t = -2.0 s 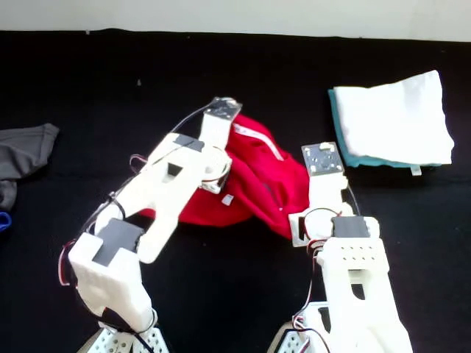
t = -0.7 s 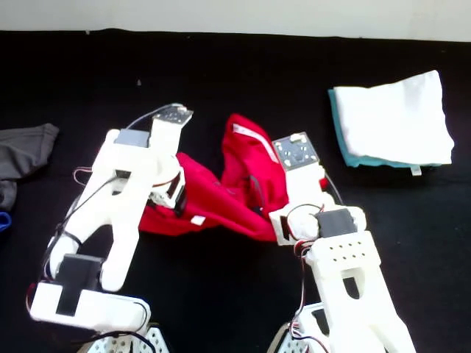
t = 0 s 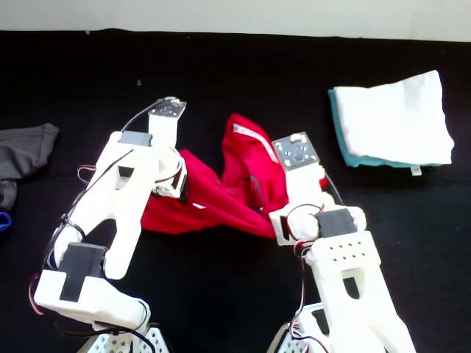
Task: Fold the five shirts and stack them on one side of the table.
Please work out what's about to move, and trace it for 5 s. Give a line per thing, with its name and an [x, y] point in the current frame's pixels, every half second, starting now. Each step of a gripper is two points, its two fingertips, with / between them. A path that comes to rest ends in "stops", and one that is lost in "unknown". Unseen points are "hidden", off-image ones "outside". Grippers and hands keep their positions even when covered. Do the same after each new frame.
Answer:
red printed T-shirt: [224, 189] [224, 189] [223, 188] [210, 188] [197, 188] [194, 189] [193, 183] [202, 185] [211, 195] stops
left gripper: [147, 196]/[183, 202] [160, 190]/[167, 193] [157, 181]/[161, 182] [104, 176]/[109, 177] [52, 172]/[57, 172] [57, 176]/[63, 176] [57, 168]/[63, 167] [66, 178]/[72, 178] [79, 198]/[84, 198] stops
right gripper: [292, 228]/[298, 227] [291, 229]/[297, 228] [291, 229]/[297, 228] [293, 214]/[300, 212] [294, 199]/[302, 196] [277, 210]/[284, 207] [286, 191]/[293, 189] [301, 193]/[309, 190] [297, 223]/[316, 214] [287, 229]/[312, 217] [279, 222]/[304, 213]

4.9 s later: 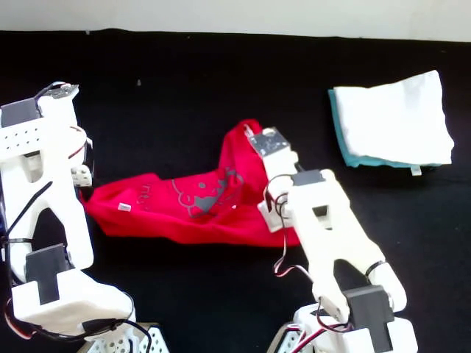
right gripper: [280, 223]/[304, 213] [278, 220]/[302, 210] [274, 223]/[282, 220] [275, 231]/[281, 228] [274, 241]/[280, 238] [269, 252]/[274, 249] [273, 248]/[280, 245] [272, 250]/[287, 242] [272, 248]/[288, 239] stops

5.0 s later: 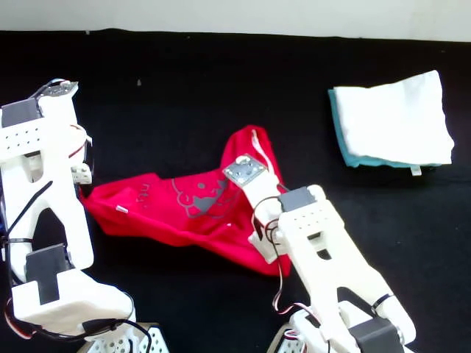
red printed T-shirt: [206, 204] [206, 204] [206, 204] [206, 204] [206, 204] [206, 203] [206, 196] [205, 170] [224, 142] [245, 146] [256, 206]
left gripper: [79, 196]/[85, 196] [79, 196]/[85, 196] [79, 196]/[85, 196] [79, 196]/[85, 196] [79, 196]/[85, 196] [79, 192]/[85, 192] [78, 176]/[84, 176] [70, 150]/[78, 150] [39, 131]/[50, 134] [30, 138]/[43, 143] [8, 189]/[20, 194]
right gripper: [273, 251]/[291, 240] [276, 259]/[292, 249] [276, 255]/[287, 249] [277, 255]/[285, 250] [276, 255]/[282, 251] [275, 248]/[281, 245] [288, 209]/[295, 206] [314, 131]/[323, 128] [370, 51]/[384, 47] [417, 57]/[433, 45] [460, 131]/[465, 120]

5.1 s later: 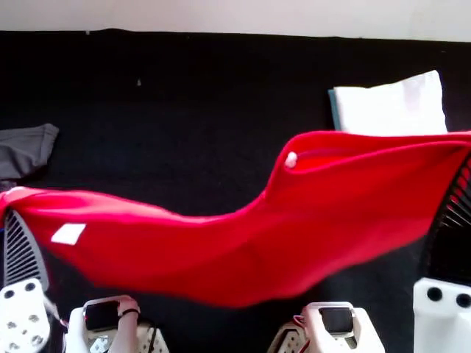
red printed T-shirt: [258, 224] [227, 184] [214, 143] [216, 167] [219, 190] [218, 196] stops
left gripper: [0, 204]/[11, 210] [43, 113]/[57, 116] [68, 79]/[76, 79] [82, 123]/[89, 124] [96, 168]/[102, 169] [104, 204]/[110, 207] [109, 216]/[115, 218] [93, 196]/[111, 199] [84, 176]/[107, 180] [91, 165]/[105, 167] [97, 158]/[103, 159]
right gripper: [470, 150]/[470, 141] [370, 39]/[385, 32] [324, 29]/[334, 26] [313, 96]/[322, 93] [302, 162]/[309, 160] [309, 212]/[315, 209] [309, 237]/[316, 234] [303, 230]/[321, 223] [296, 216]/[322, 205] [290, 202]/[315, 191] [285, 186]/[309, 176]

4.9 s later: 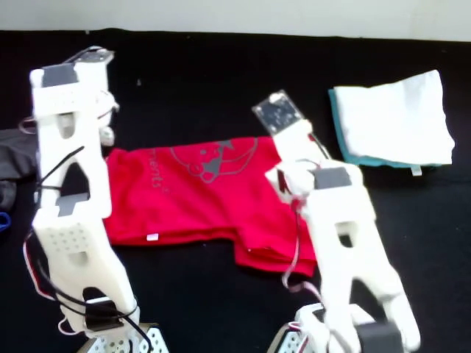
left gripper: [96, 157]/[103, 157] [98, 163]/[104, 164] [98, 162]/[112, 160] [98, 159]/[121, 155] [98, 155]/[131, 149] [101, 168]/[136, 158] [93, 150]/[128, 135] [97, 164]/[119, 152] [101, 157]/[114, 150] [105, 152]/[110, 149] [105, 155]/[110, 152]
right gripper: [286, 190]/[310, 179] [282, 173]/[307, 164] [283, 169]/[307, 161] [284, 168]/[308, 160] [285, 168]/[309, 160] [287, 171]/[311, 163] [288, 170]/[312, 162] [288, 170]/[312, 162] [283, 171]/[308, 163] stops

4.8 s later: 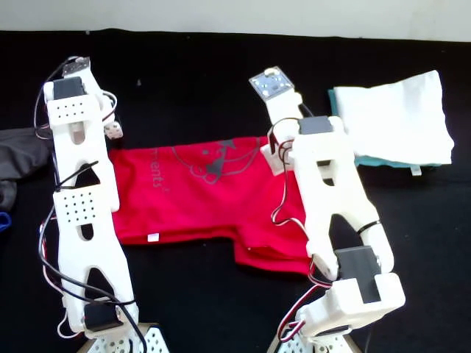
left gripper: [105, 154]/[110, 152] [105, 156]/[110, 154] [91, 158]/[97, 155] [71, 155]/[80, 148] [63, 167]/[78, 159] [88, 210]/[105, 209] [91, 235]/[111, 237] [82, 229]/[100, 231] [94, 225]/[105, 227] [105, 228]/[111, 229] [105, 228]/[111, 229]
right gripper: [280, 171]/[304, 163] [280, 171]/[304, 163] [279, 174]/[304, 166] [280, 176]/[304, 168] [283, 185]/[308, 176] [287, 208]/[311, 198] [287, 216]/[312, 205] [281, 228]/[303, 217] [271, 256]/[282, 248] [274, 265]/[283, 258] [275, 273]/[287, 262]

